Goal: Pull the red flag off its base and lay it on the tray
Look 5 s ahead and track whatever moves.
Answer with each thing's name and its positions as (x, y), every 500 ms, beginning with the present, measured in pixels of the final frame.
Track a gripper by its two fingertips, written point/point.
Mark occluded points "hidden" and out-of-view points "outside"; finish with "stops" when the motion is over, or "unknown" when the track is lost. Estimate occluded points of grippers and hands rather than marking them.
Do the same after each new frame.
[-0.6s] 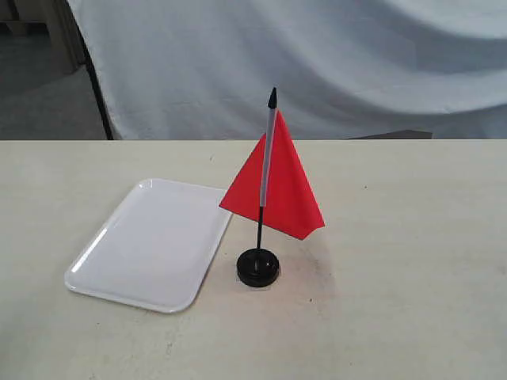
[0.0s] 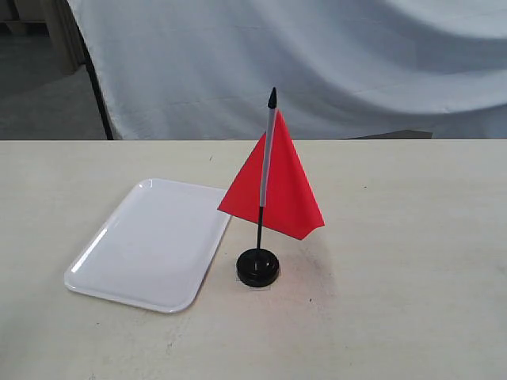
red flag with pole: (273, 185) (273, 185) (273, 185) (273, 185) (273, 185) (263, 182) (238, 181) (246, 122) (187, 144) (149, 194) (161, 207)
robot's right gripper: outside outside outside (359, 236)/(359, 236) (307, 260)/(314, 255) (256, 244)/(299, 204) (247, 228)/(259, 216) (243, 171)/(246, 168) (137, 199)/(140, 199) (147, 227)/(150, 228) (124, 220)/(169, 236)

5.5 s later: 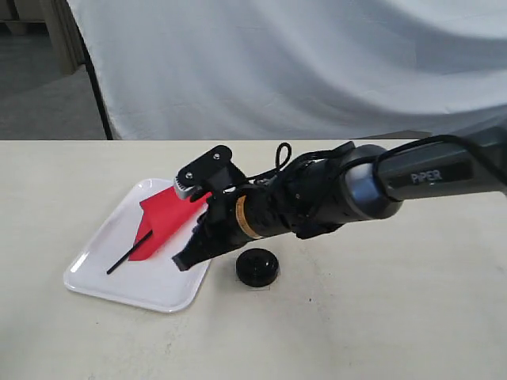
robot's right gripper: (203, 231)/(204, 230) (416, 157)/(417, 157) (433, 229)/(433, 229) outside outside outside outside outside outside outside outside

